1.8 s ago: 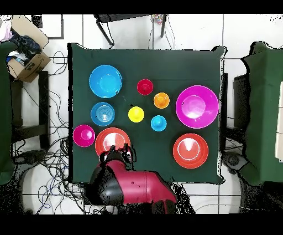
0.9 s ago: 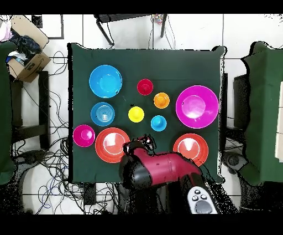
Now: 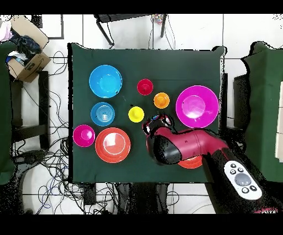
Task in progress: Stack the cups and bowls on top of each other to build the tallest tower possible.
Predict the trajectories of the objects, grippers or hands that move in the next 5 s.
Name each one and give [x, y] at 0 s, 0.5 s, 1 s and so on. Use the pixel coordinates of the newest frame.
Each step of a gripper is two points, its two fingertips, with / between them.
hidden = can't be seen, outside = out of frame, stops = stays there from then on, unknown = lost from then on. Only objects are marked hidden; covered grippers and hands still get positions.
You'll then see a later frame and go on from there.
gripper: [150, 117]/[158, 113] [145, 111]/[153, 106] [142, 110]/[150, 106] [144, 116]/[152, 111] [147, 123]/[154, 118] [146, 124]/[153, 119] [147, 128]/[154, 123] [148, 129]/[154, 124] [149, 129]/[155, 124] [149, 132]/[155, 127] [152, 133]/[155, 130]

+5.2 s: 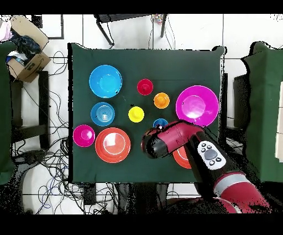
small blue cup: [161, 126] [157, 124] [162, 118] [175, 110] [179, 104] [174, 102] [181, 106] [187, 109] [188, 105] [191, 102] [194, 99]
gripper: [154, 129]/[154, 129] [150, 129]/[150, 129] [156, 120]/[156, 120] [170, 109]/[170, 109] [168, 102]/[168, 102] [164, 101]/[164, 101] [174, 107]/[174, 107] [179, 110]/[179, 110] [180, 105]/[180, 105] [184, 102]/[184, 102] [186, 100]/[186, 100]

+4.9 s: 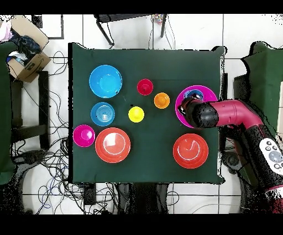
small blue cup: [194, 99] [195, 98] [197, 102] [198, 106] [199, 107] stops
gripper: [185, 100]/[185, 100] [187, 100]/[187, 100] [190, 105]/[190, 105] [192, 111]/[192, 111] [192, 112]/[192, 112] [193, 112]/[193, 112] [190, 115]/[196, 110] [191, 114]/[197, 109] [193, 113]/[200, 108] [194, 112]/[201, 106] [191, 120]/[198, 114]

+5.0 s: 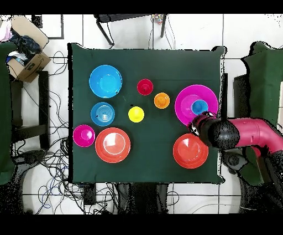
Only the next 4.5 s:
gripper: [192, 122]/[199, 116] [199, 134]/[207, 129] [199, 138]/[206, 132] [196, 140]/[203, 134] [196, 140]/[202, 134] [195, 138]/[201, 132] [194, 138]/[200, 133] stops

